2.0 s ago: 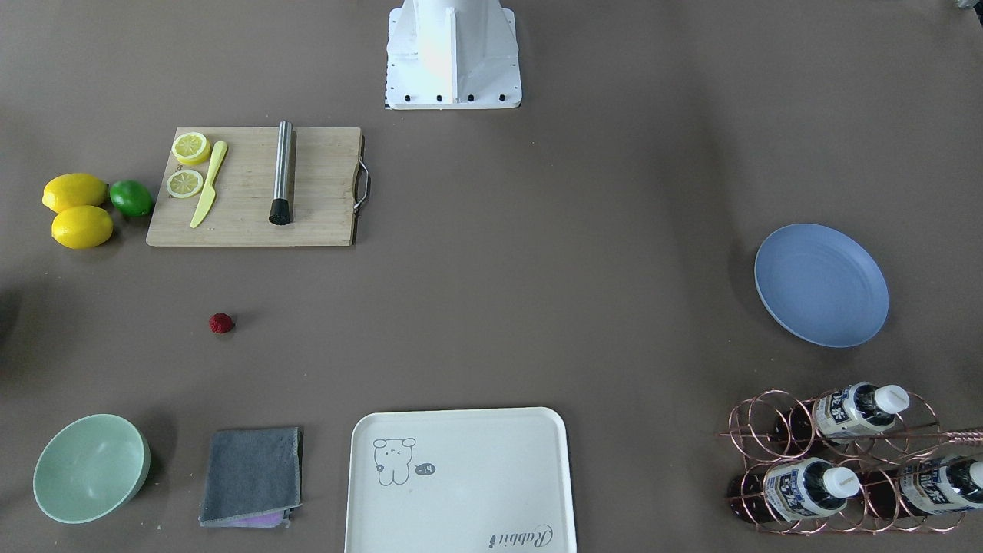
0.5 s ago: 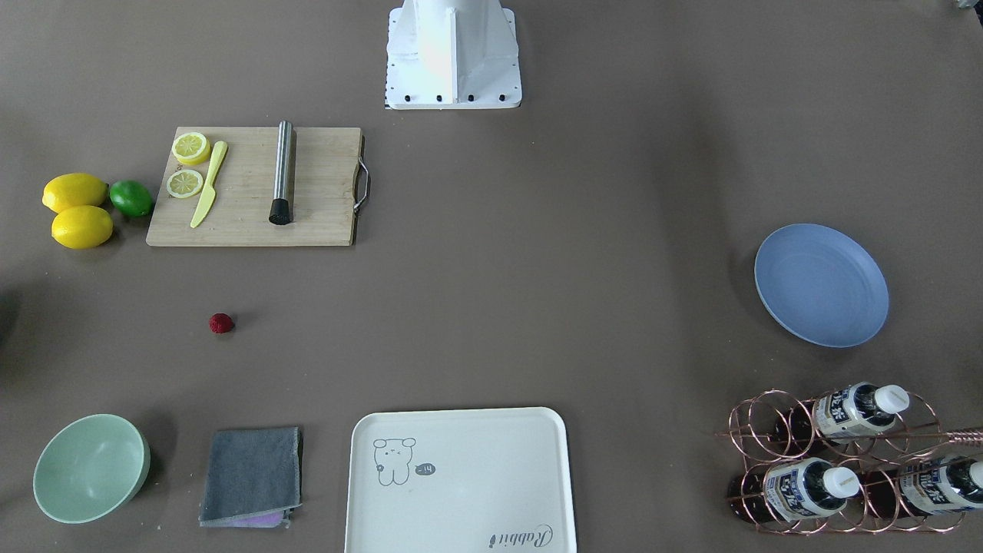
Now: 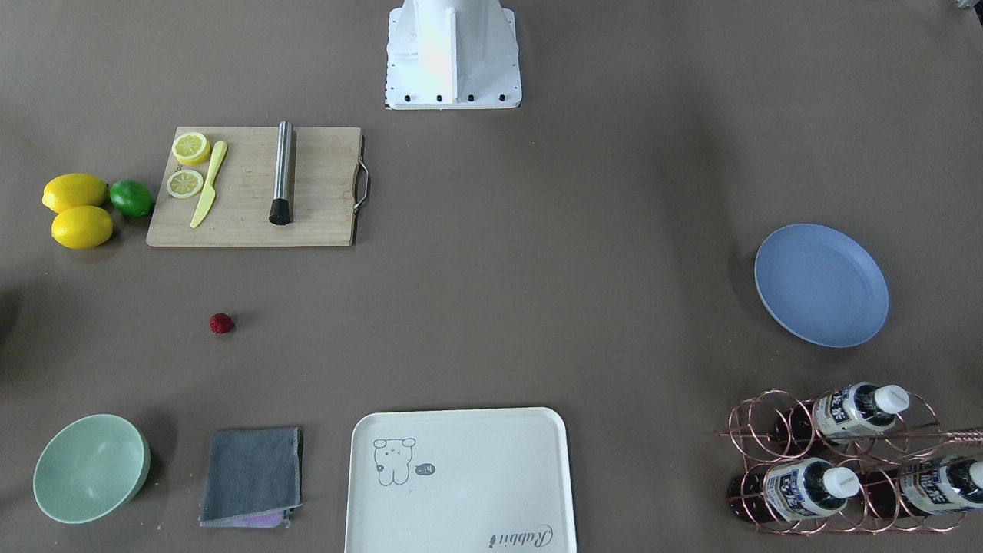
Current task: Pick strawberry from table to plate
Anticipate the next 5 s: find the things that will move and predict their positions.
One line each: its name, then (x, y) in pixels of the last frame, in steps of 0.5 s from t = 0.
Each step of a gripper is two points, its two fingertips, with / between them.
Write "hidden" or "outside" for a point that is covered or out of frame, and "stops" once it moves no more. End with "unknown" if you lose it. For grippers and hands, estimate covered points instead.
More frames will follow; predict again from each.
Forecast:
blue plate: (822, 284) (822, 284) (822, 284) (822, 284) (822, 284) (822, 284) (822, 284) (803, 279) (739, 268) (655, 255) (566, 262)
robot's left gripper: outside outside outside outside/(951, 273) (952, 307)/(901, 295) (923, 305)/(877, 293) (893, 301)/(870, 294) (862, 288)/(859, 287) (817, 273)/(815, 272) (687, 257)/(685, 256) (573, 261)/(571, 260)

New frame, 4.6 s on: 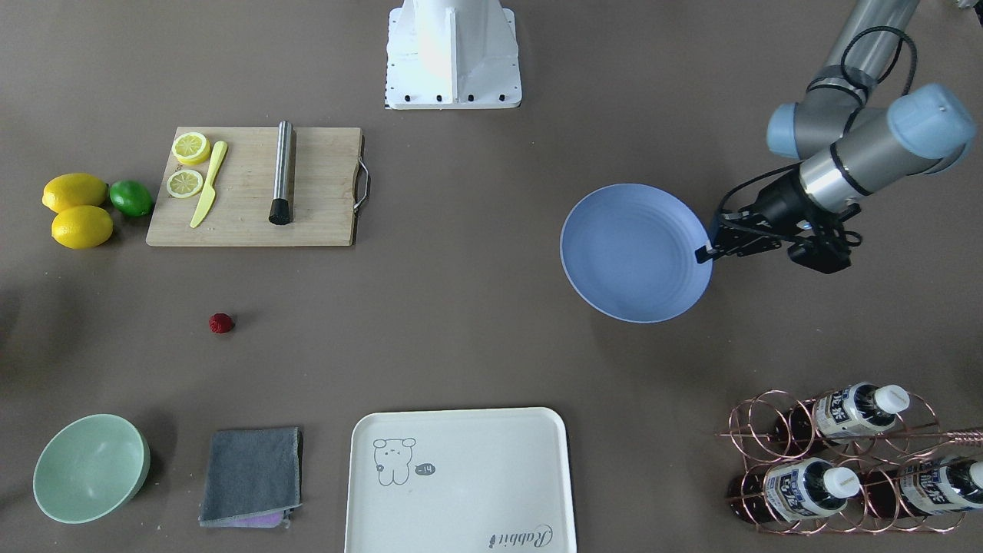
blue plate: (636, 252) (545, 266) (462, 278) (461, 281) stops
red strawberry: (221, 323) (221, 323) (221, 323) (221, 323) (221, 323) (221, 323) (221, 323) (221, 323) (221, 323) (221, 323) (247, 310)
robot's left gripper: (653, 257)/(651, 256) (558, 263)/(556, 263) (528, 273)/(526, 273) (529, 277)/(519, 276) (578, 276)/(536, 268) (674, 281)/(630, 270) (799, 284)/(752, 271) (859, 280)/(810, 265) stops
robot's right gripper: outside outside outside outside (24, 280)/outside (148, 295)/(80, 306) (237, 318)/(176, 324) (242, 337)/(189, 343) (236, 336)/(189, 341) (245, 329)/(200, 333) (242, 328)/(209, 331)

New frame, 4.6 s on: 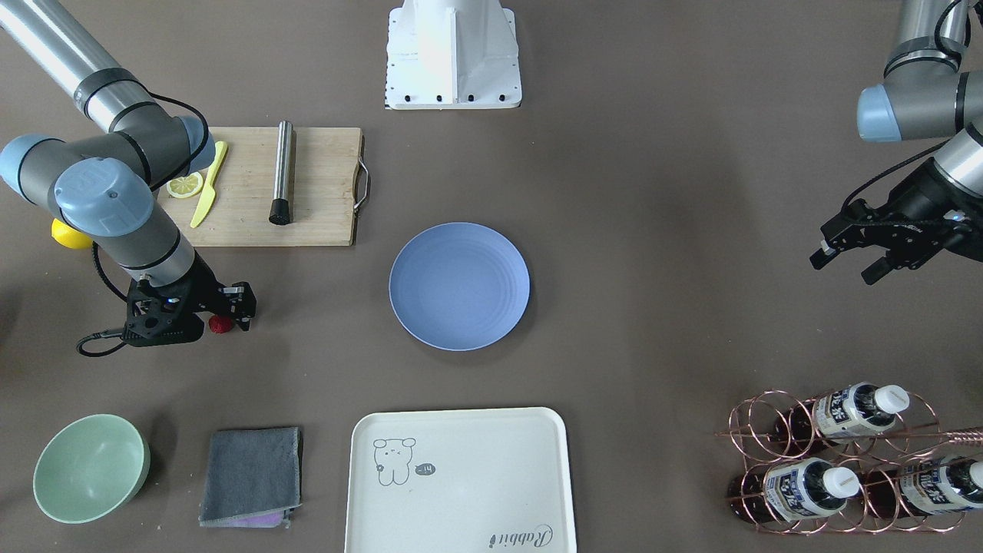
red strawberry: (221, 323) (255, 306) (289, 290) (323, 273) (380, 249) (408, 260) (433, 273) (453, 284) stops
robot's left gripper: (863, 280)/(813, 266) (862, 280)/(813, 266) (862, 279)/(813, 265) (898, 274)/(847, 263) outside/(957, 241) outside outside stops
robot's right gripper: (246, 328)/(202, 332) (239, 328)/(214, 330) (257, 306)/(236, 309) (337, 279)/(317, 279) (406, 252)/(386, 252) (459, 258)/(440, 257) (466, 285)/(447, 284) (463, 292)/(445, 291) (465, 291)/(446, 290) (475, 288)/(436, 289) (466, 292)/(407, 295)

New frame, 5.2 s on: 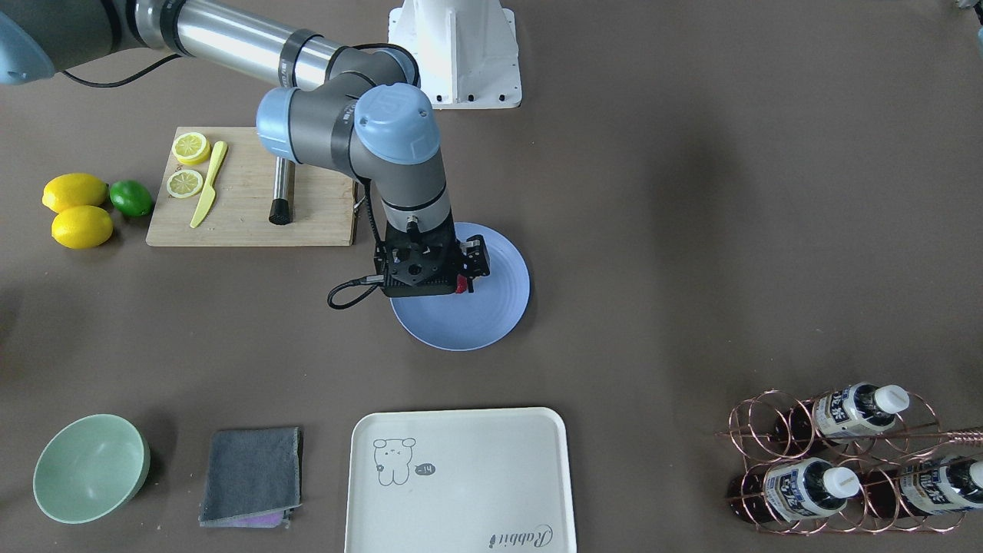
robot's right gripper: (436, 298)/(373, 303) (204, 302)/(126, 316) outside outside outside outside stops

